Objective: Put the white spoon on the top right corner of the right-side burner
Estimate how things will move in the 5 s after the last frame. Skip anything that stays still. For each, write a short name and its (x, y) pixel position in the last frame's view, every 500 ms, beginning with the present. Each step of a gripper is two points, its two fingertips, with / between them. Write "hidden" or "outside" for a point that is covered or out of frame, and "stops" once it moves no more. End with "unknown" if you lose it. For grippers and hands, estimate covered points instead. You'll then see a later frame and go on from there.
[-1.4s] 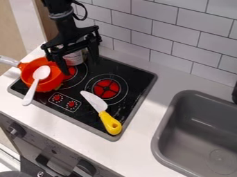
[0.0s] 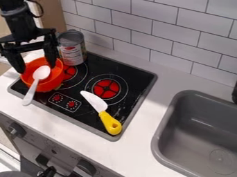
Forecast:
white spoon: (37, 84) (37, 84) (37, 84) (37, 84) (38, 84) (38, 81) (34, 72) (41, 66) (64, 66) (101, 73) (119, 78)
black robot gripper: (21, 72)/(53, 68) (13, 80)/(43, 75) (11, 87)/(41, 84) (19, 97)/(48, 95) (26, 99)/(47, 99) (29, 96)/(42, 97) (23, 84)/(37, 86) (29, 76)/(45, 79) (53, 79)/(69, 79) (94, 85)/(108, 83) (114, 90)/(128, 87)

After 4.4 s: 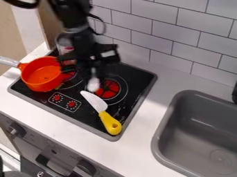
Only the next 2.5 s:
white spoon: (96, 72) (118, 77) (124, 80) (129, 82) (135, 86) (139, 92)
black robot gripper: (87, 84)/(102, 82) (113, 89)/(127, 86) (119, 92)/(132, 89) (124, 94)/(138, 93) (124, 93)/(142, 93) (114, 89)/(143, 88)

